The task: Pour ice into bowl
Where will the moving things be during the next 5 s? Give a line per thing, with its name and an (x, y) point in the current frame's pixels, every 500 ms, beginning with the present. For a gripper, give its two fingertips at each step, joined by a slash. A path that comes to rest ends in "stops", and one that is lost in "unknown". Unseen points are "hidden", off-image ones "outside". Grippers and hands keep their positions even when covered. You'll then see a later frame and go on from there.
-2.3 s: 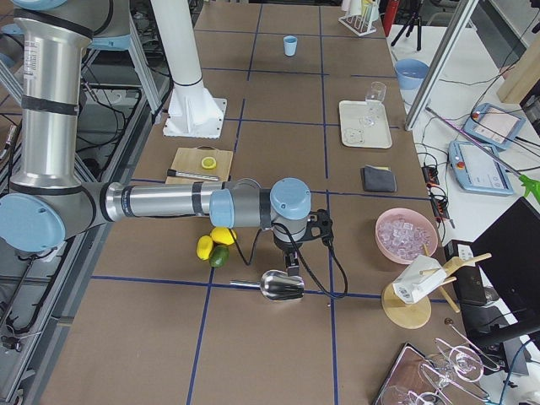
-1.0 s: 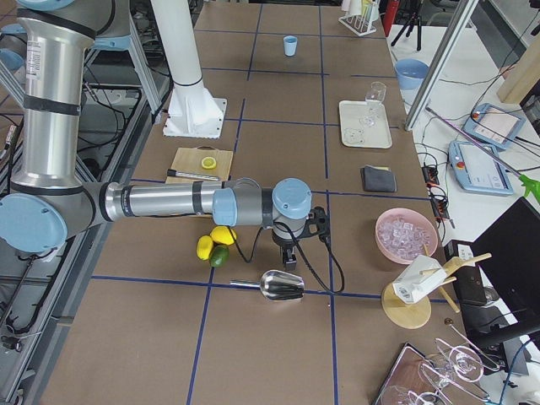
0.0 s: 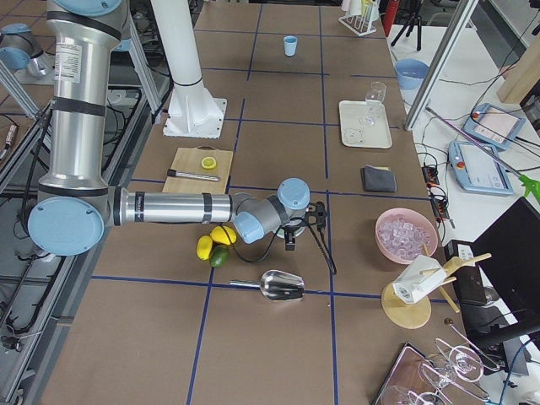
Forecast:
pale green bowl: (289, 224) (291, 213) (293, 202) (296, 186) (298, 147) (290, 124) (283, 102) (283, 100) hidden hidden hidden
robot's left gripper: outside outside outside outside outside outside outside outside outside outside/(292, 3) (299, 6)/(292, 9)
robot's right gripper: (289, 219)/(289, 243) (287, 227)/(285, 248) (286, 234)/(285, 238) (295, 198)/(295, 199) (293, 149)/(293, 150) (285, 117)/(285, 117) (278, 109)/(278, 110) (279, 106)/(278, 108) (282, 97)/(279, 107) (295, 83)/(290, 100) (302, 97)/(295, 116)

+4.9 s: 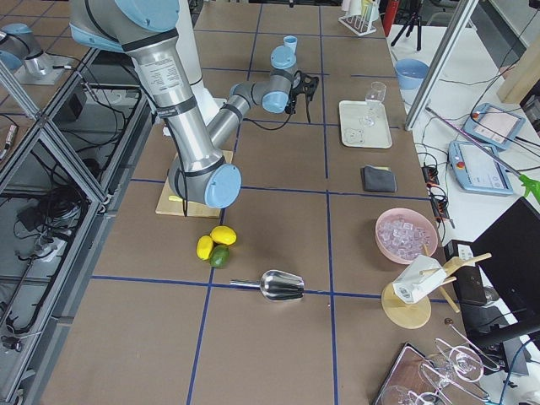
robot's left gripper: (298, 4)/(291, 7) (298, 16)/(292, 18) (297, 20)/(291, 21) (293, 28)/(290, 33) (287, 30)/(285, 37) (283, 31)/(281, 39) (283, 36)/(281, 44) (285, 43)/(283, 52) (288, 43)/(287, 52) (291, 39)/(291, 48) (293, 39)/(293, 49)

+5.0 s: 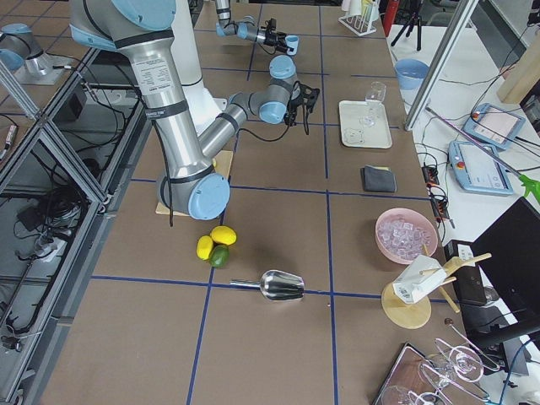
light blue cup: (291, 45) (293, 44) (295, 45) (296, 47) (297, 50) (297, 54) (295, 59) (292, 65) hidden hidden hidden
robot's left gripper: (293, 39)/(293, 49) (295, 39)/(296, 48) (300, 41)/(300, 48) (307, 38)/(305, 47) (307, 37)/(302, 49) (306, 53)/(300, 66) (302, 59)/(295, 70) (300, 68)/(293, 75) (296, 71)/(289, 76) (291, 74)/(284, 76) (291, 73)/(284, 75)

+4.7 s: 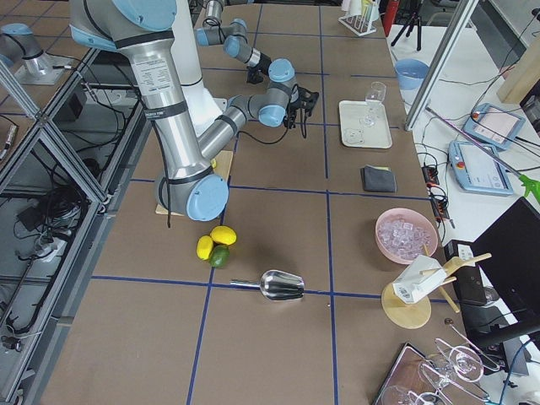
light blue cup: hidden hidden (289, 68) (291, 63) (294, 56) (294, 48) (293, 42) stops
robot's left gripper: (291, 74)/(283, 76) (291, 71)/(283, 75) (293, 66)/(284, 75) (295, 61)/(290, 72) (298, 55)/(295, 66) (297, 48)/(295, 57) (297, 39)/(297, 46) (299, 35)/(300, 40) (300, 39)/(301, 45) stops

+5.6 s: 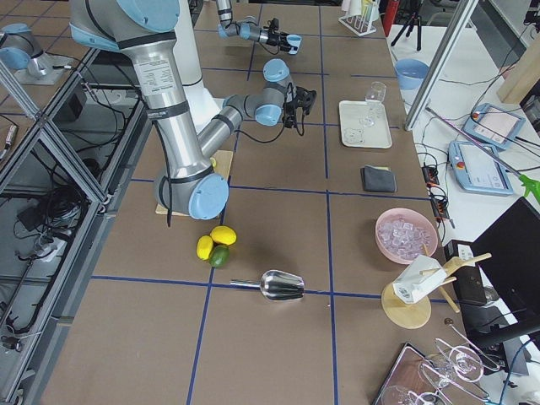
robot's left gripper: (297, 40)/(297, 47) (296, 40)/(297, 48) (294, 39)/(294, 50) (287, 40)/(284, 51) (278, 41)/(270, 50) (275, 35)/(265, 43) (277, 27)/(266, 34) (284, 18)/(273, 25) stops
robot's right gripper: (302, 107)/(294, 126) (302, 107)/(294, 126) (302, 105)/(294, 124) (302, 104)/(294, 122) (301, 101)/(294, 120) (292, 99)/(285, 118) (278, 99)/(271, 116) (278, 97)/(271, 113) (280, 99)/(273, 114) (278, 105)/(275, 113) (281, 103)/(280, 103)

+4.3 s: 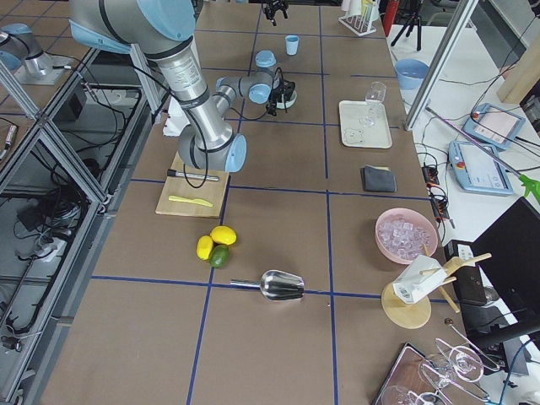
pale green bowl: (284, 99) (285, 96) (286, 107) (285, 153) (284, 199) (282, 201) stops
robot's left gripper: (286, 17)/(275, 24) (286, 18)/(276, 25) (286, 18)/(275, 25) (286, 19)/(276, 26) (286, 20)/(276, 27) (286, 20)/(276, 26) (286, 19)/(276, 26) (286, 19)/(276, 26) (286, 19)/(276, 26) (286, 15)/(277, 22) (291, 8)/(284, 14)
robot's right gripper: (279, 103)/(274, 115) (278, 106)/(277, 109) (284, 103)/(284, 104) (283, 147)/(282, 148) (282, 211)/(282, 212) (280, 227)/(280, 228) (284, 221)/(284, 222) (281, 220)/(281, 221) (280, 212)/(280, 224) (292, 209)/(290, 233) (307, 216)/(303, 243)

